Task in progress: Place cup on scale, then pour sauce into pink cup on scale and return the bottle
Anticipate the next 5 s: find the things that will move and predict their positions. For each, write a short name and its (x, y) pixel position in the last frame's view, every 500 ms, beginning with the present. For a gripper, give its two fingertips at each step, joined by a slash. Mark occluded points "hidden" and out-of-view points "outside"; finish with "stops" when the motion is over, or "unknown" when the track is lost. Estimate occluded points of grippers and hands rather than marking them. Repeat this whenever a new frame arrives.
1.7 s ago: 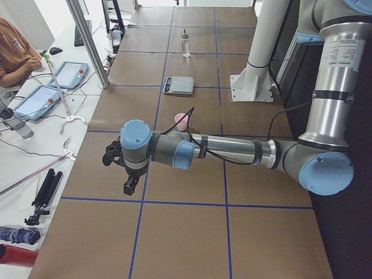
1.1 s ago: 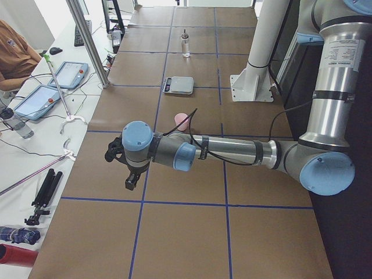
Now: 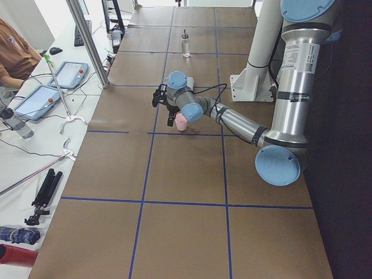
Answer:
pink cup: (181, 121) (181, 121) (181, 121) (181, 121) (180, 115) (178, 103) (176, 80) (177, 75) (178, 76) stops
robot's left gripper: (171, 125)/(175, 112) (178, 126)/(181, 113) (179, 129)/(182, 117) (181, 130)/(183, 121) (182, 123)/(182, 122) (178, 95)/(178, 95) (178, 79)/(178, 79) (179, 79)/(179, 79) (181, 80)/(181, 80) (182, 82)/(182, 76) (182, 71)/(182, 64)
robot's right gripper: (181, 7)/(178, 3) (182, 8)/(179, 4) (183, 8)/(180, 5) (183, 9)/(180, 6) (183, 9)/(180, 6) (183, 9)/(180, 7) (183, 11)/(180, 9) (184, 12)/(181, 10) (184, 12)/(181, 10) (184, 13)/(181, 11) (183, 15)/(179, 13)

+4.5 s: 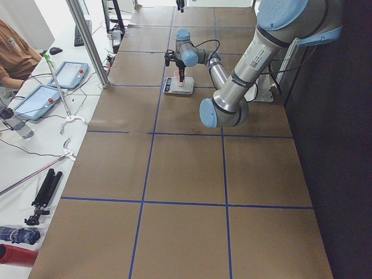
robot's left gripper: (182, 81)/(182, 76) (182, 70)/(182, 63) (183, 68)/(183, 60) (183, 69)/(183, 61) (183, 76)/(183, 68) (182, 80)/(182, 72) (181, 82)/(181, 74) (179, 84)/(180, 76) stops
robot's right gripper: (184, 13)/(181, 11) (183, 15)/(179, 13) (189, 23)/(185, 21) (198, 33)/(194, 32) (199, 43)/(197, 41) (197, 47)/(195, 43) (194, 48)/(193, 42) (190, 48)/(189, 42) (187, 49)/(188, 43) stops

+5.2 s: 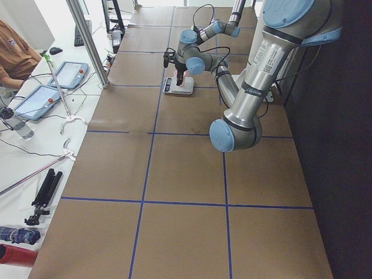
robot's left gripper: (179, 85)/(179, 77) (178, 86)/(178, 78) (178, 86)/(178, 78) (178, 85)/(178, 77) (174, 87)/(176, 79) (173, 90)/(174, 82) stops
robot's right gripper: (185, 53)/(186, 46) (185, 53)/(186, 47) (184, 52)/(184, 47) (183, 51)/(183, 45) (180, 58)/(180, 51) (181, 61)/(180, 53) (181, 63)/(180, 54) (180, 64)/(178, 55) (179, 61)/(176, 53) stops

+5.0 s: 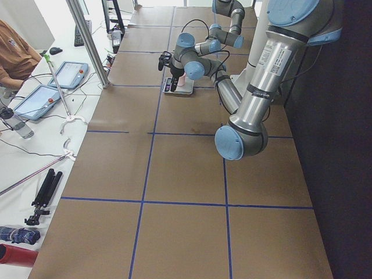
robot's right gripper: (179, 59)/(175, 51) (178, 58)/(174, 51) (177, 58)/(173, 51) (175, 57)/(171, 50) (173, 55)/(169, 49) (172, 53)/(168, 49) (171, 52)/(167, 48) (171, 52)/(168, 46) (174, 58)/(170, 50) (176, 64)/(172, 56) (176, 64)/(174, 57)

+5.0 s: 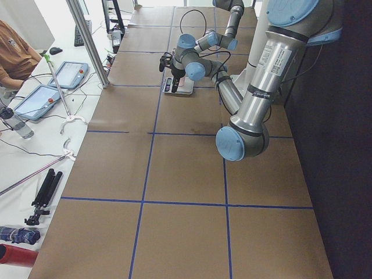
clear glass sauce bottle: hidden hidden hidden (181, 39) (181, 40) (182, 42) (183, 43) stops
robot's left gripper: (174, 92)/(175, 84) (174, 92)/(175, 84) (174, 92)/(175, 84) (174, 92)/(175, 84) (174, 92)/(175, 84) (174, 92)/(175, 84) (174, 93)/(175, 84) (174, 93)/(175, 85) (174, 92)/(175, 84) (174, 93)/(175, 85) (168, 100)/(172, 92)
robot's right gripper: (176, 64)/(174, 57) (177, 58)/(176, 52) (179, 51)/(179, 47) (178, 49)/(179, 45) (179, 50)/(180, 46) (180, 51)/(181, 47) (182, 52)/(182, 48) (183, 52)/(184, 48) (186, 52)/(187, 46) (193, 51)/(193, 45) (199, 46)/(198, 40)

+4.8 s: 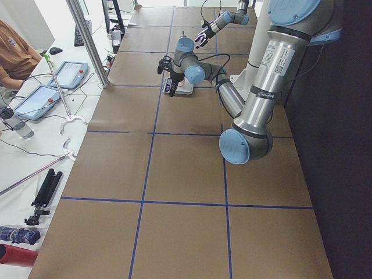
robot's left gripper: (172, 96)/(174, 89) (161, 109)/(166, 101) (146, 126)/(154, 118) (140, 152)/(149, 137) (134, 188)/(145, 170) (138, 213)/(149, 192) (141, 215)/(153, 194) (145, 216)/(155, 195) (155, 203)/(161, 182) (160, 199)/(165, 179) (159, 198)/(165, 178)
robot's right gripper: (198, 48)/(197, 42) (199, 43)/(197, 36) (192, 29)/(190, 23) (186, 10)/(183, 5) outside outside outside outside outside outside (190, 4)/outside

